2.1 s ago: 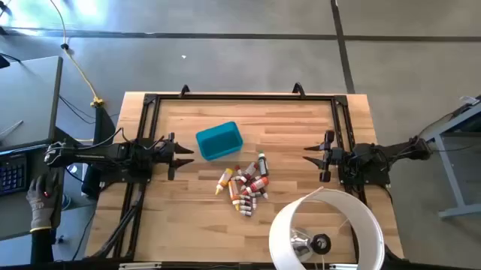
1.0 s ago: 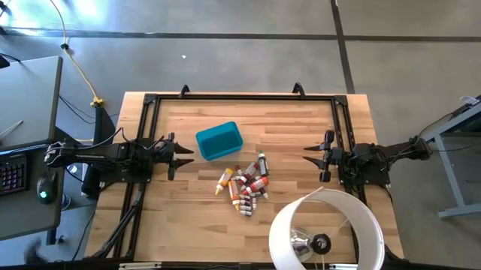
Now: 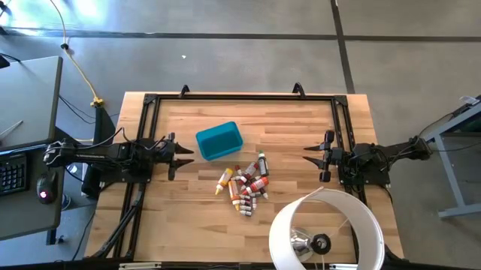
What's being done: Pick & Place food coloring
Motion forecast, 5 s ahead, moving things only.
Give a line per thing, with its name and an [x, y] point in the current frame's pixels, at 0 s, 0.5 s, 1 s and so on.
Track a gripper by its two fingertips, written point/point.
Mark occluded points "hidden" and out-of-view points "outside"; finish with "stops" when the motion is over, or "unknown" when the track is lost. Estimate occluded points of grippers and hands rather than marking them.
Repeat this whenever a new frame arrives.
robot's left gripper: [194, 154]/[194, 161] [195, 150]/[196, 157] [196, 147]/[196, 154] [195, 145]/[196, 151] [202, 140]/[203, 148] [208, 164]/[208, 171] [209, 178]/[211, 185] [216, 181]/[219, 187] stops
robot's right gripper: [303, 157]/[304, 149] [303, 157]/[304, 149] [303, 156]/[304, 149] [306, 159]/[306, 152] [309, 152]/[311, 145] [311, 157]/[311, 149] [315, 146]/[318, 138] [323, 140]/[327, 133] [312, 136]/[315, 129] [281, 165]/[280, 158] [274, 162]/[273, 155]

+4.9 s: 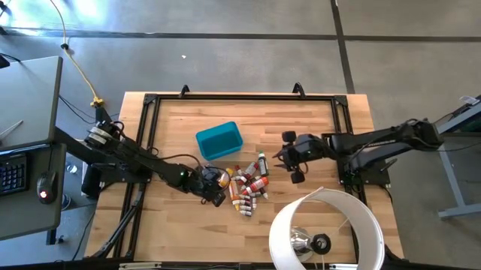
robot's left gripper: [219, 183]/[223, 189] [217, 182]/[221, 188] [216, 183]/[220, 188] [217, 181]/[221, 187] [218, 180]/[222, 185] [219, 180]/[222, 183] [208, 154]/[210, 160] [203, 128]/[202, 134] [205, 129]/[202, 134] [196, 132]/[194, 137] [192, 129]/[189, 133]

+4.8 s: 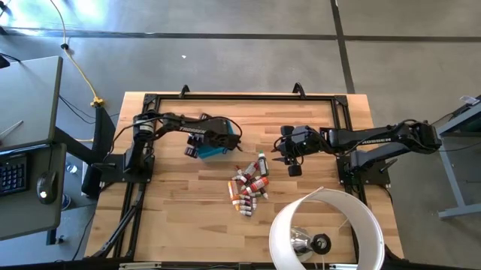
robot's left gripper: [191, 130]/[189, 135] [193, 125]/[189, 133] [195, 119]/[190, 129] [203, 122]/[205, 133] [205, 144]/[212, 155] [227, 179]/[232, 189] [229, 181]/[233, 192] [229, 177]/[232, 188] stops
robot's right gripper: [272, 159]/[271, 152] [272, 159]/[271, 152] [272, 159]/[271, 152] [271, 158]/[270, 151] [271, 161]/[270, 155] [267, 179]/[265, 172] [263, 177]/[261, 171] [257, 193]/[255, 186] [251, 195]/[248, 188] [254, 193]/[251, 186] [252, 188]/[249, 183]

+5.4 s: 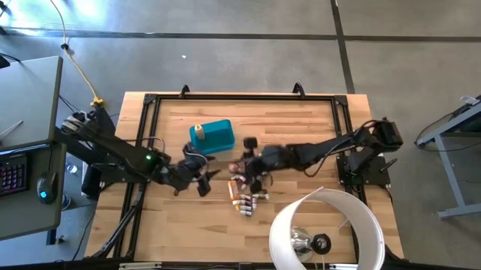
red food coloring bottle: [237, 167] [215, 140] [203, 138] stops
robot's left gripper: [216, 158]/[221, 170] [204, 141]/[210, 153] [200, 137]/[206, 149] [199, 138]/[205, 150] [199, 138]/[205, 150] [199, 142]/[205, 153] stops
robot's right gripper: [230, 169]/[229, 162] [213, 140]/[214, 134] [197, 135]/[199, 129] [196, 139]/[198, 132] [195, 139]/[197, 130] [237, 180]/[232, 172] [247, 210]/[239, 206] [239, 211]/[232, 206] [242, 205]/[234, 201] [237, 195]/[229, 192] [235, 191]/[229, 188]

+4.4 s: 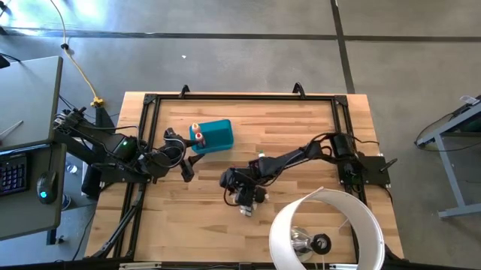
orange food coloring bottle: [234, 194] [229, 189] [223, 185] [212, 154] [205, 146] [201, 143] [201, 142] [203, 143] stops
robot's left gripper: [199, 142]/[205, 153] [199, 142]/[205, 153] [199, 142]/[205, 152] [198, 138]/[204, 148] [193, 132]/[200, 143] [187, 123]/[196, 133] [188, 125]/[197, 134] [188, 125]/[197, 134] [190, 128]/[198, 138] stops
robot's right gripper: [237, 197]/[230, 194] [236, 191]/[229, 187] [231, 192]/[226, 189] [205, 157]/[202, 150] [201, 144]/[201, 138] [196, 140]/[197, 135] [194, 142]/[195, 136] [195, 144]/[195, 136] [207, 145]/[207, 138] [215, 145]/[215, 145] [209, 148]/[209, 148]

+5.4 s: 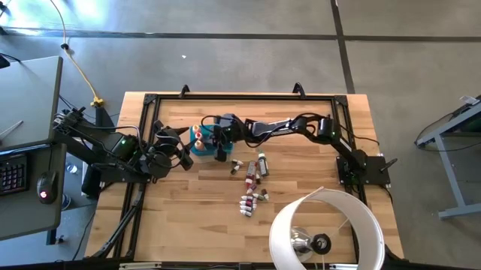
robot's left gripper: [189, 128]/[198, 138] [193, 133]/[200, 143] [213, 142]/[214, 142] [218, 145]/[218, 145] [208, 145]/[208, 145] [212, 144]/[212, 144] [205, 144]/[205, 144] [208, 142]/[208, 142] [204, 142]/[204, 142] [207, 149]/[207, 149] [198, 150]/[198, 150]
robot's right gripper: [203, 143]/[203, 143] [208, 130]/[208, 130] [244, 134]/[244, 134] [265, 150]/[265, 150] [264, 154]/[264, 154] stops

